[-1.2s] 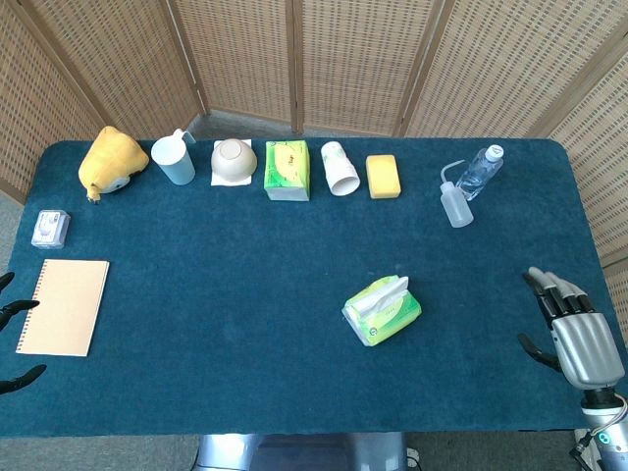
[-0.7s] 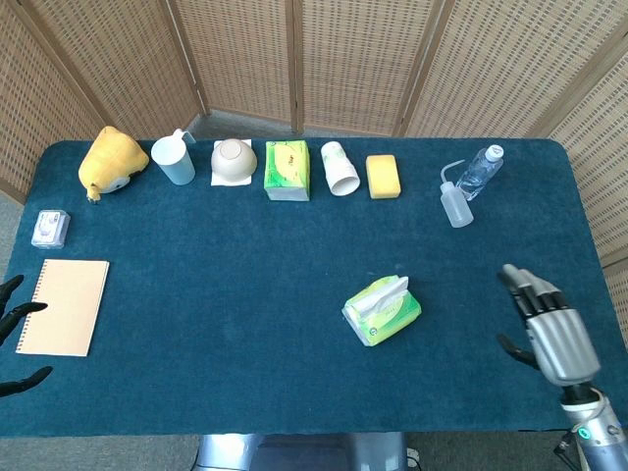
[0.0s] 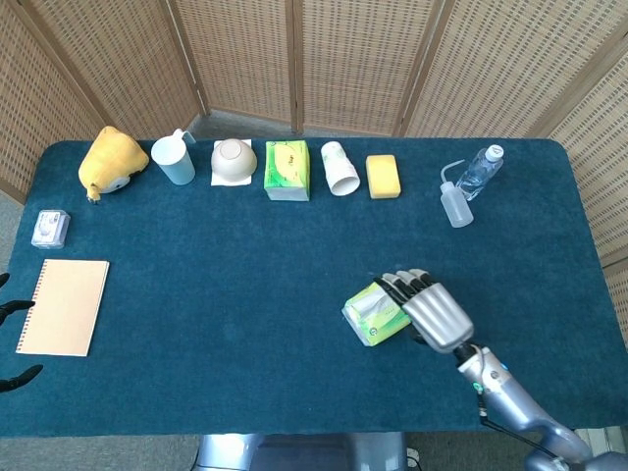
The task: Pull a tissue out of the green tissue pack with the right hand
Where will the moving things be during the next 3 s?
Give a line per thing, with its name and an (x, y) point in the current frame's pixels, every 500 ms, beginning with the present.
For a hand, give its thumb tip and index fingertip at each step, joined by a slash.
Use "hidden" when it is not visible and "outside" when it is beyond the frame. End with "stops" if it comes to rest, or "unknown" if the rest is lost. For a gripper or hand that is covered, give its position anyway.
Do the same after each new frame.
green soft tissue pack: (382, 311) (382, 311) (377, 310) (342, 312) stops
white tissue: (383, 296) (383, 296) (376, 294) (327, 293) (283, 299) (254, 333) (247, 314)
left robot hand: (42, 366)/(34, 303) (32, 362)/(23, 299) (23, 360)/(12, 297) (25, 364)/(16, 300) (28, 365)/(21, 301) (25, 365)/(16, 301) (23, 367)/(14, 302)
right robot hand: (411, 337)/(375, 280) (371, 313)/(356, 291) (355, 307)/(343, 291) (325, 293)/(315, 280) (263, 312)/(253, 303) (228, 339)/(218, 333) (254, 319)/(222, 286)

